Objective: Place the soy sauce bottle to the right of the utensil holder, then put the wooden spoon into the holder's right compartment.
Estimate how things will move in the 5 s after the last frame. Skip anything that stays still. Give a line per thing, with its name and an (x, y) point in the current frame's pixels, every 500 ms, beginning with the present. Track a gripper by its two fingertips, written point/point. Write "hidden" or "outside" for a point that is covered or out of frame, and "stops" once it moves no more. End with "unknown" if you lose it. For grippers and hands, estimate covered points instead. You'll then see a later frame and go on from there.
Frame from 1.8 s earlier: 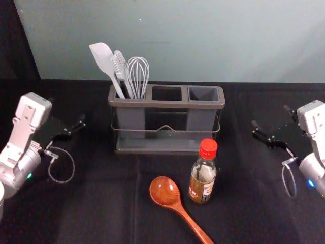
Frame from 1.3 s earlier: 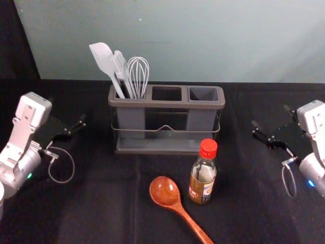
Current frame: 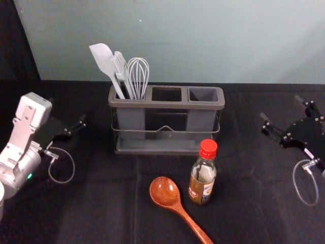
soy sauce bottle with red cap: (203, 174) (203, 174) (203, 174) (203, 174) (203, 174) (203, 174) (203, 174) (206, 170) (219, 164) (253, 154) (249, 144)
robot's right gripper: (262, 117)/(294, 99) (243, 145)/(269, 121) (230, 165)/(250, 137) (207, 173)/(225, 143) (194, 166)/(214, 137) (192, 159)/(212, 132) (194, 156)/(210, 134) (199, 150)/(207, 140) (209, 143)/(217, 133) (257, 130)/(267, 122) (260, 114)/(269, 106)

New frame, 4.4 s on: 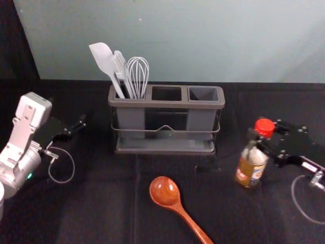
soy sauce bottle with red cap: (254, 156) (250, 146) (246, 137) (243, 128) (242, 124) (241, 123) (241, 125) stops
robot's right gripper: (249, 133)/(257, 124) (262, 116)/(272, 108) (248, 111)/(257, 103) (240, 106)/(248, 98) (238, 103)/(247, 95) (237, 101)/(246, 94) (238, 103)/(246, 96) (237, 103)/(245, 96) (239, 104)/(247, 97) stops

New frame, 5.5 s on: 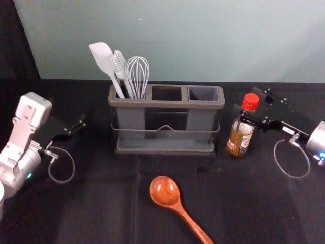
robot's right gripper: (235, 109)/(252, 92) (236, 110)/(256, 90) (245, 101)/(266, 80) (252, 89)/(276, 64) (239, 112)/(262, 82) (201, 161)/(221, 129) (173, 175)/(192, 142) (161, 188)/(180, 157) (161, 197)/(180, 167) (158, 203)/(178, 174) (156, 204)/(178, 177)

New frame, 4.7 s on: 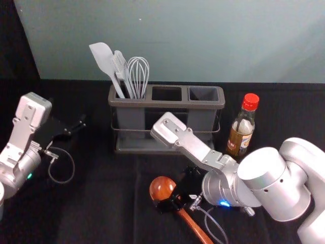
wooden spoon: (178, 206) (178, 206) (178, 206) (178, 206) (177, 207) (177, 207) (177, 207) (180, 199) (185, 169) (189, 134) (194, 99)
robot's right gripper: (158, 204)/(178, 176) (155, 204)/(177, 178) (154, 206)/(176, 181) (153, 209)/(175, 184) (152, 208)/(174, 183) (153, 208)/(173, 184) (154, 206)/(172, 185) (156, 196)/(175, 175) (151, 170)/(172, 148) (159, 130)/(182, 108) (168, 88)/(193, 66)

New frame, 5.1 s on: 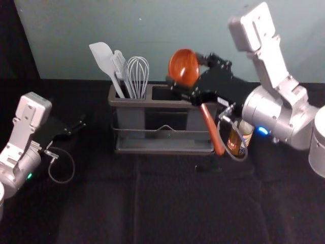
wooden spoon: (195, 91) (194, 73) (194, 54) (193, 37) (190, 37) (190, 45) (192, 53) (194, 61) (196, 68) (197, 73) (197, 80)
robot's right gripper: (170, 80)/(195, 58) (176, 50)/(200, 27) (170, 37)/(194, 15) (170, 25)/(194, 3) (167, 26)/(191, 6) (167, 34)/(190, 15) (169, 42)/(192, 24) (172, 49)/(194, 32) (174, 56)/(196, 39) (175, 61)/(197, 44) (176, 64)/(198, 47)

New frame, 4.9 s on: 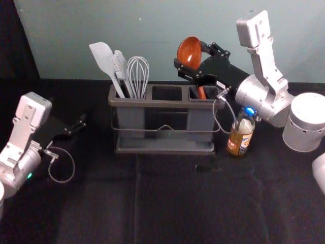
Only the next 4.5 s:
wooden spoon: (198, 76) (197, 94) stops
robot's right gripper: (176, 64)/(198, 47) (174, 66)/(200, 46) (174, 65)/(200, 45) (182, 61)/(211, 41) (213, 86)/(245, 71) (242, 109)/(278, 94) (248, 130)/(284, 118) (243, 134)/(279, 122) stops

